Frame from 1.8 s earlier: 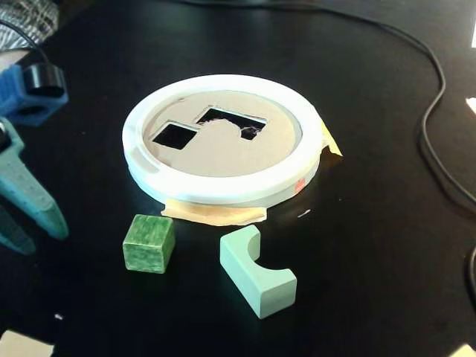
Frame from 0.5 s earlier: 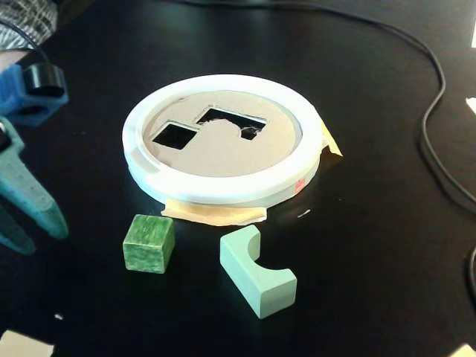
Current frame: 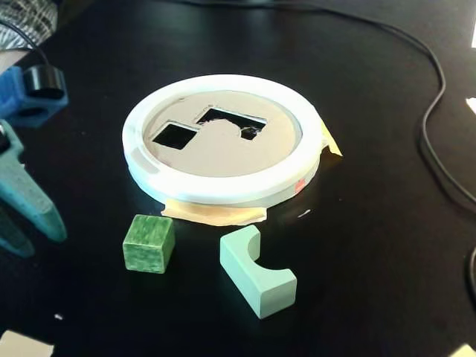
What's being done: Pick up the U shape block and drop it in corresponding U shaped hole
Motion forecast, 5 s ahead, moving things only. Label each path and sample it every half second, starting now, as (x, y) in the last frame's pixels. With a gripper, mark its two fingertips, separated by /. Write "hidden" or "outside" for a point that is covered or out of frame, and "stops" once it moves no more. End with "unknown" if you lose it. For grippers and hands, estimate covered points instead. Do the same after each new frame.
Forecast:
gripper: (56, 268)/(33, 274) (56, 268)/(34, 273) (56, 268)/(34, 273) (68, 255)/(47, 264) (109, 214)/(78, 231) (220, 230)/(137, 258) (228, 256)/(145, 282) (206, 271)/(120, 289) (203, 272)/(117, 289) (203, 272)/(117, 288) (196, 274)/(142, 283)

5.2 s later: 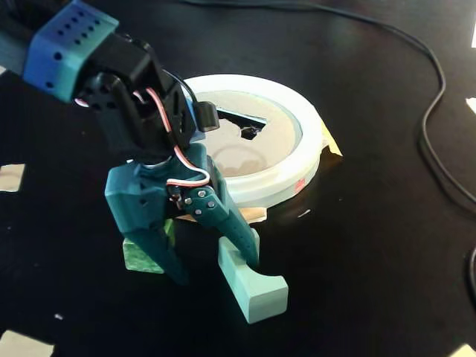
mint green U-shaped block: (251, 277) (231, 279) (210, 281) (205, 247) (200, 213) (195, 178) (202, 63) (195, 63) (218, 91) (227, 112) (230, 117)
gripper: (193, 274)/(142, 282) (191, 272)/(182, 274) (191, 272)/(186, 272) (187, 280)/(185, 280) (191, 276)/(191, 276) (191, 193)/(191, 193) (191, 77)/(191, 77) (177, 80)/(177, 80) (202, 104)/(202, 104) (205, 127)/(205, 127) (204, 124)/(205, 103)

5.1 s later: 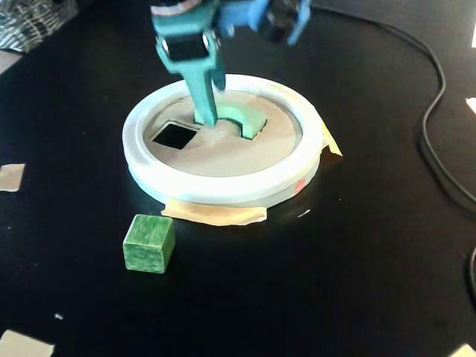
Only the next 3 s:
gripper: (201, 114)/(203, 92) (200, 73)/(193, 52) (169, 141)/(129, 131) (63, 174)/(14, 165) (38, 202)/(5, 210) (32, 253)/(1, 255) unknown

